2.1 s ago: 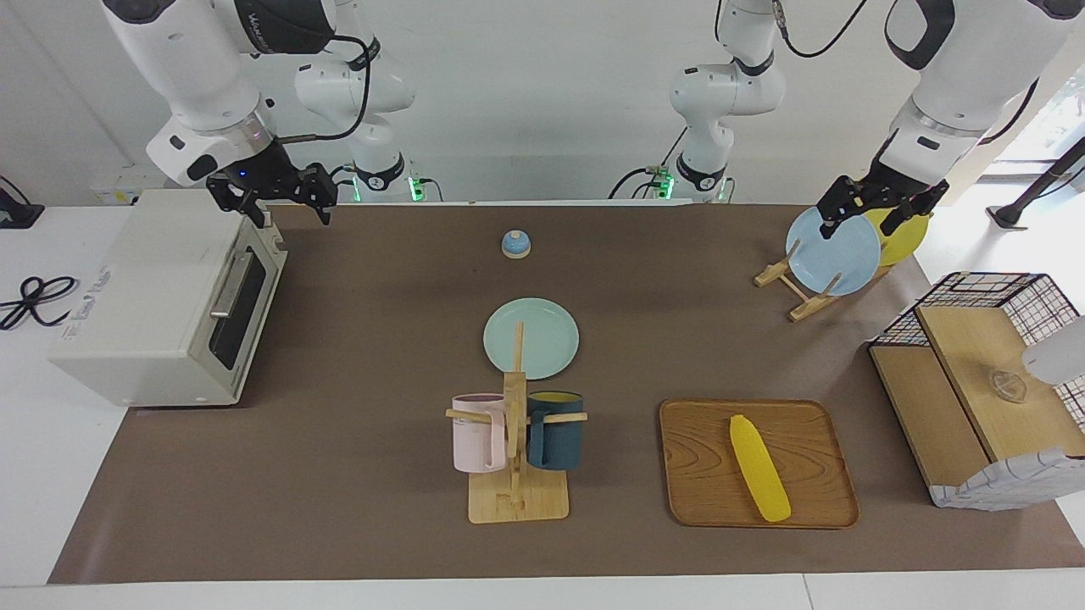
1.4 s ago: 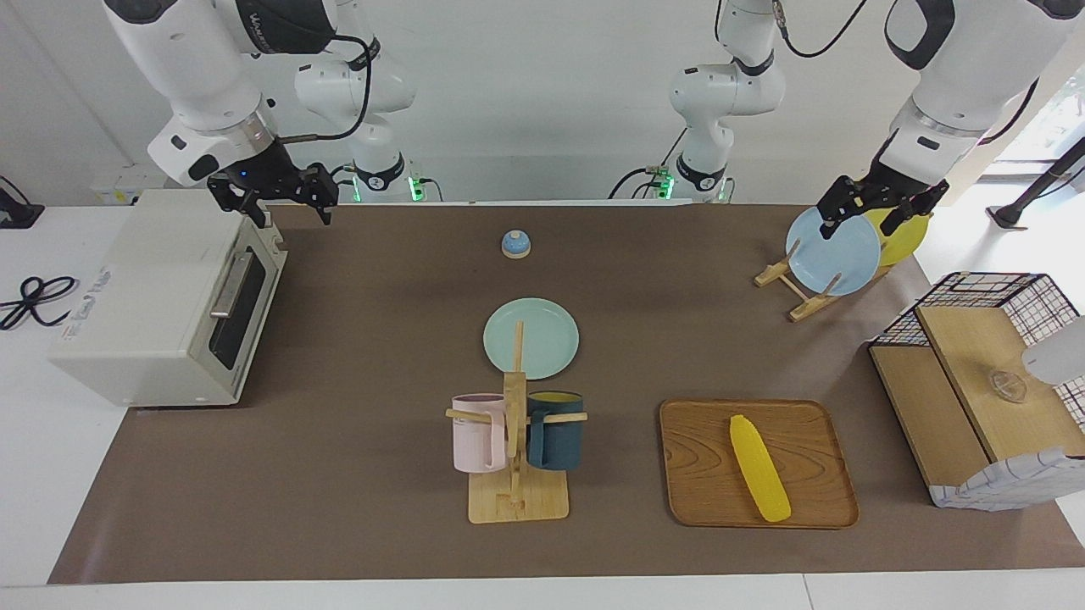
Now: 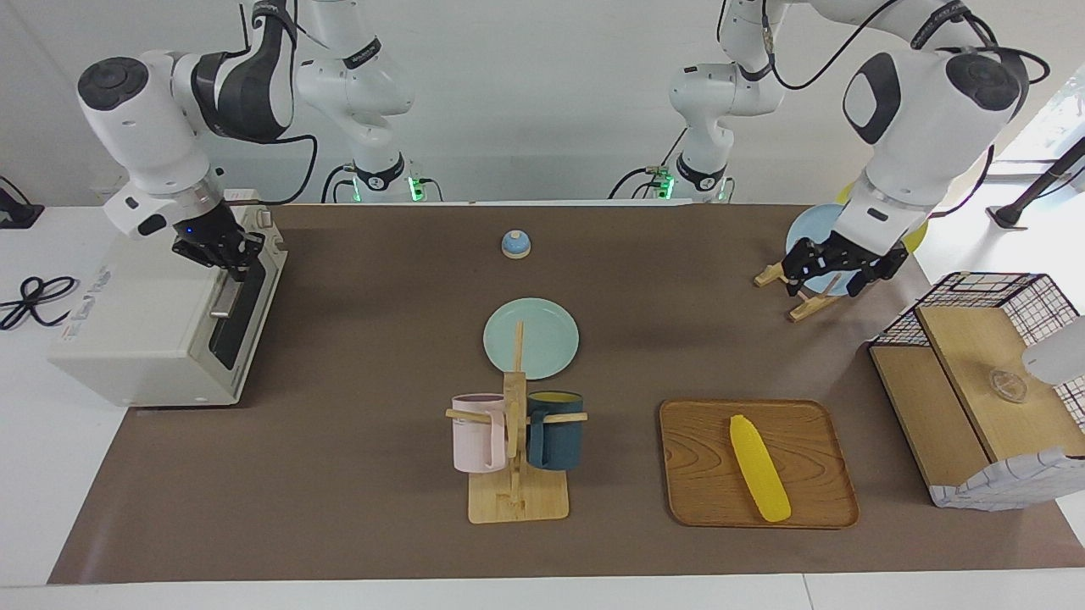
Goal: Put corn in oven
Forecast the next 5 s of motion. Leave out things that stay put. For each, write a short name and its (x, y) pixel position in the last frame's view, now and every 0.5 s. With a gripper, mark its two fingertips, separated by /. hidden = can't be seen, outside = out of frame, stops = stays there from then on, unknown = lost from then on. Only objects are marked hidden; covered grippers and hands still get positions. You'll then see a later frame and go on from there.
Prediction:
yellow corn cob: (759, 468) (759, 468) (759, 468) (759, 468) (759, 468) (759, 467) (752, 451) (680, 379) (596, 339) (534, 326) (533, 336)
oven door with glass window: (242, 310) (242, 310) (242, 310) (247, 311) (259, 314) (270, 317) (287, 327) (295, 333) stops
robot's left gripper: (795, 293)/(851, 292) (757, 368)/(809, 369) (737, 431)/(787, 430) (753, 451)/(803, 448) (748, 472)/(797, 470) (747, 480)/(785, 478) (748, 476)/(777, 473) (676, 398)/(704, 393) (555, 335)/(583, 335) (515, 331)/(541, 332) (515, 338)/(542, 339)
robot's right gripper: (239, 278)/(240, 278) (225, 284)/(225, 284) (223, 284)/(224, 284) (226, 285)/(226, 284) (259, 291)/(259, 291) (313, 318)/(314, 318) (337, 337)/(337, 337) (344, 346)/(344, 346) (361, 347)/(361, 346) (376, 341)/(376, 341) (366, 328)/(373, 327)

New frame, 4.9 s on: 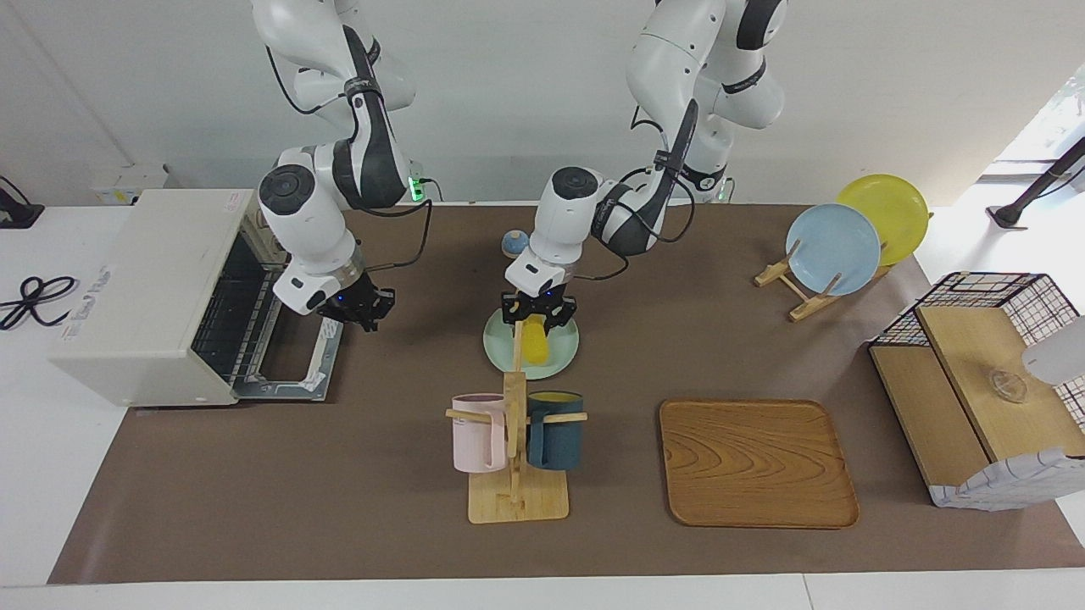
yellow corn cob: (534, 336) (529, 340) (524, 334) (524, 334) (524, 334) (527, 331) (500, 319) (458, 319) (330, 326) (296, 306) (258, 312)
pale green plate: (531, 337) (531, 337) (531, 337) (531, 337) (531, 337) (534, 334) (508, 321) (461, 319) (335, 328) (300, 308) (265, 315)
robot's left gripper: (516, 338)/(542, 339) (525, 332)/(569, 331) (631, 323)/(679, 317) (761, 289)/(812, 284) (769, 260)/(822, 254) (783, 239)/(837, 231) (775, 222)/(830, 216) (778, 234)/(833, 229) (779, 230)/(834, 227) stops
robot's right gripper: (368, 329)/(373, 328) (381, 320)/(404, 319) (496, 294)/(518, 293) (581, 335)/(600, 335) (569, 337)/(589, 337) (576, 334)/(579, 334) (552, 315)/(554, 315) (508, 319)/(510, 320) (385, 324)/(386, 324) (350, 300)/(351, 300) (315, 306)/(317, 306)

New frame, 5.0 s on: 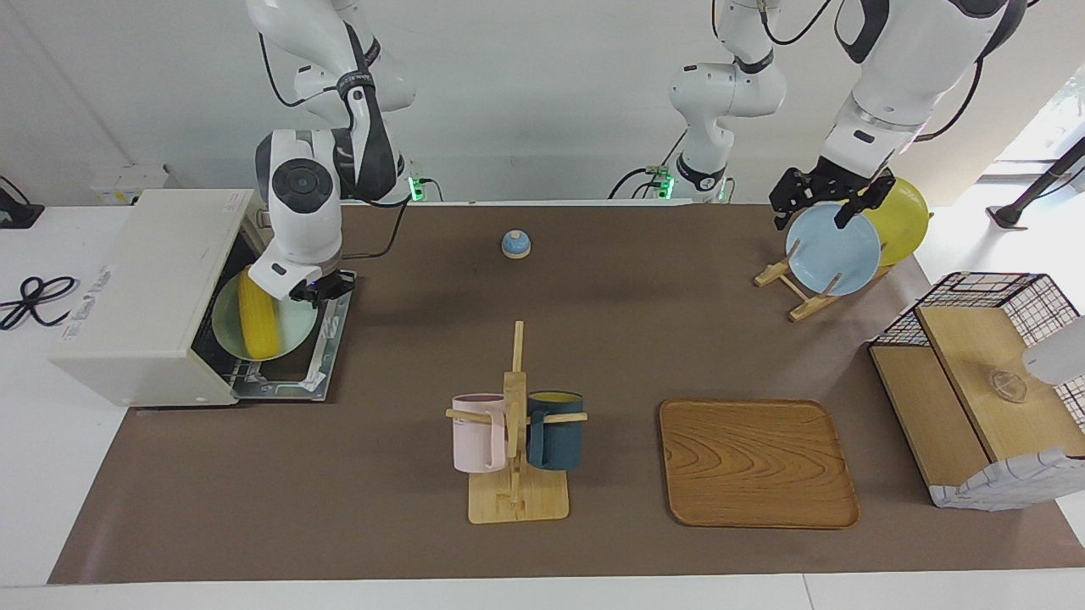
yellow corn cob: (258, 312) (231, 318) (223, 314) (230, 310) (236, 308) (241, 307) (242, 307) (242, 307) (242, 307) (235, 303) hidden
pale green plate: (264, 315) (241, 320) (234, 314) (236, 310) (238, 308) (241, 309) (241, 310) (241, 310) (241, 310) (235, 306) hidden
oven door with glass window: (297, 334) (297, 334) (297, 334) (297, 334) (297, 334) (297, 334) (297, 334) (297, 334) (297, 334) (290, 329) (260, 317)
robot's left gripper: (783, 226)/(839, 223) (783, 226)/(839, 223) (782, 227)/(838, 224) (781, 244)/(836, 242) (783, 253)/(838, 249) (789, 241)/(845, 237) (790, 235)/(847, 232) stops
robot's right gripper: (315, 306)/(317, 306) (291, 310)/(292, 310) (282, 308)/(283, 308) (284, 304)/(287, 303) (283, 303)/(290, 303) (295, 301)/(303, 300) (356, 330)/(357, 330) (360, 342)/(361, 342) (346, 342)/(346, 342) (341, 337)/(341, 337) (266, 294)/(267, 294)

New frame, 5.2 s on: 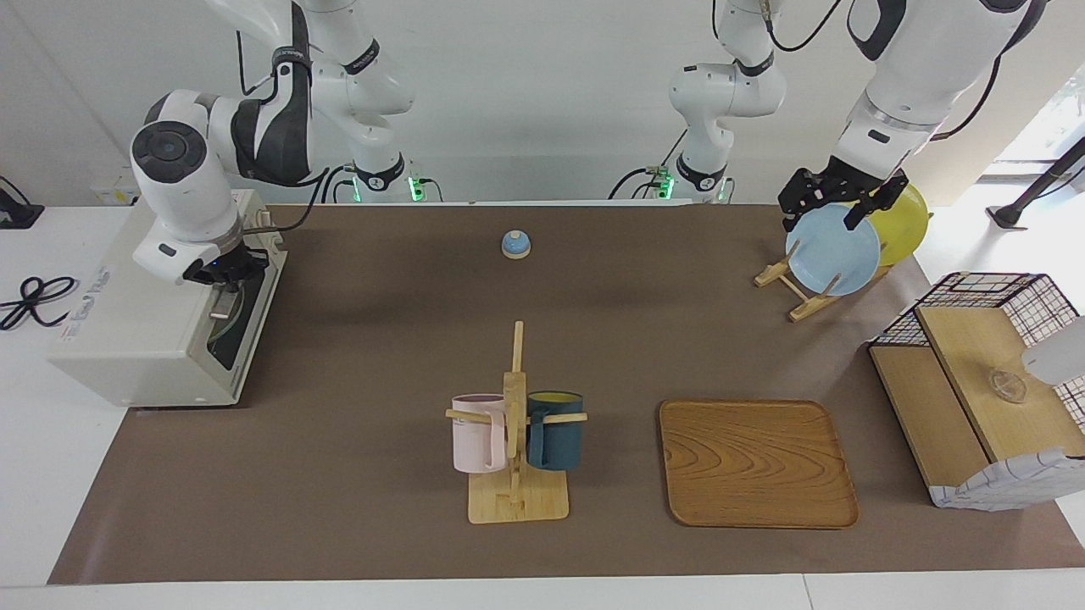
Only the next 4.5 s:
robot's right gripper: (232, 287)/(232, 287) (234, 284)/(234, 284) (235, 261)/(246, 259) (241, 245)/(278, 238) (222, 240)/(283, 229) (219, 229)/(282, 220) stops

